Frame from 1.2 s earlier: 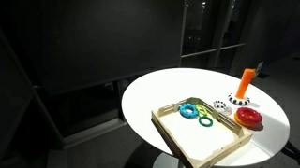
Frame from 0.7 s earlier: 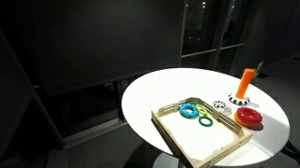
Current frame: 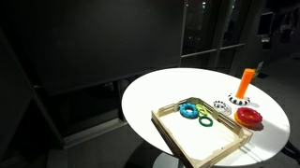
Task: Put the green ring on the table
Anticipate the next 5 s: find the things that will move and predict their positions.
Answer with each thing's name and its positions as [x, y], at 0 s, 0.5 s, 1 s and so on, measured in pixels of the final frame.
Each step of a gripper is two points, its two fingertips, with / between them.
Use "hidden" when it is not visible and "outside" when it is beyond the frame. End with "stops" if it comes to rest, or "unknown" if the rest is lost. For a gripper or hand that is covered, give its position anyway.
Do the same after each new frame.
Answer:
gripper: [287, 44]/[269, 50] [251, 54]/[234, 58] [244, 58]/[227, 61] [242, 64]/[225, 68] [222, 85]/[205, 89] [210, 98]/[193, 101] [211, 102]/[194, 105] [208, 105]/[191, 107] [205, 108]/[189, 111] [200, 109]/[190, 111] [196, 108]/[193, 108]

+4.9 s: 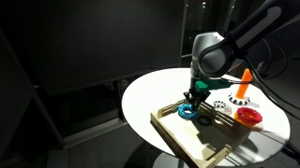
light green ring: [198, 110] [197, 102] [198, 90] [208, 87] [215, 92] [223, 97] [226, 100] [226, 103] [226, 106] [228, 107] [229, 108]
gripper: [196, 108]/[193, 109] [195, 101]/[192, 101] [194, 88]/[191, 88] [207, 86]/[204, 86] [218, 91]/[214, 92] [223, 98]/[220, 98] [225, 101]/[222, 102] [224, 103]/[221, 103] [227, 102]/[217, 104] [230, 99]/[213, 103] [235, 91]/[219, 96]

